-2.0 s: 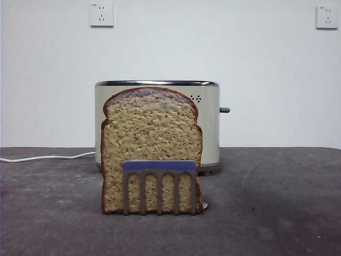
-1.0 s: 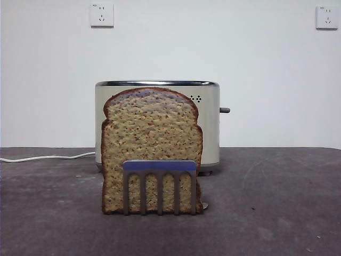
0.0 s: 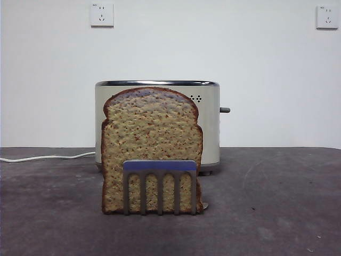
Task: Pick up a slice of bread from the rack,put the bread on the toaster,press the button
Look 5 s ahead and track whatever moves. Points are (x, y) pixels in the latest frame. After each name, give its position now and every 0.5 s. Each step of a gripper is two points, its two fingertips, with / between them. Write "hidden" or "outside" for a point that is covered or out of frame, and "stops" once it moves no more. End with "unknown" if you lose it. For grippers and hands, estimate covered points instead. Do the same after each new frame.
slice of bread: (152, 152) (152, 152) (152, 152) (152, 152) (152, 152) (171, 51) (156, 6) (141, 33) (148, 51) (155, 65) (161, 88)
left gripper: outside outside (112, 31)/(118, 3) (155, 106)/(153, 94) (156, 118)/(156, 116) outside outside (141, 13)/(141, 12) (148, 35)/(148, 35) (158, 49)/(158, 49) (163, 55)/(161, 57)
right gripper: outside outside outside outside outside outside outside outside (323, 9)/(320, 6) (323, 9)/(320, 6) (312, 15)/(309, 12)

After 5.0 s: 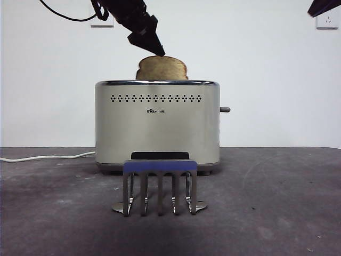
slice of bread: (161, 89) (157, 91) (157, 91) (156, 97) (156, 110) (156, 109) (155, 105) (155, 92) stops
gray toaster lever: (225, 110) (225, 110) (225, 110) (225, 117) (225, 133) (225, 132) (225, 124) (225, 111) stops
right gripper: (312, 15)/(309, 12) (258, 41)/(257, 39) (230, 83)/(228, 81) (224, 107)/(222, 106) (223, 130)/(222, 128) (224, 129)/(222, 127) (228, 125)/(226, 123) outside outside outside outside

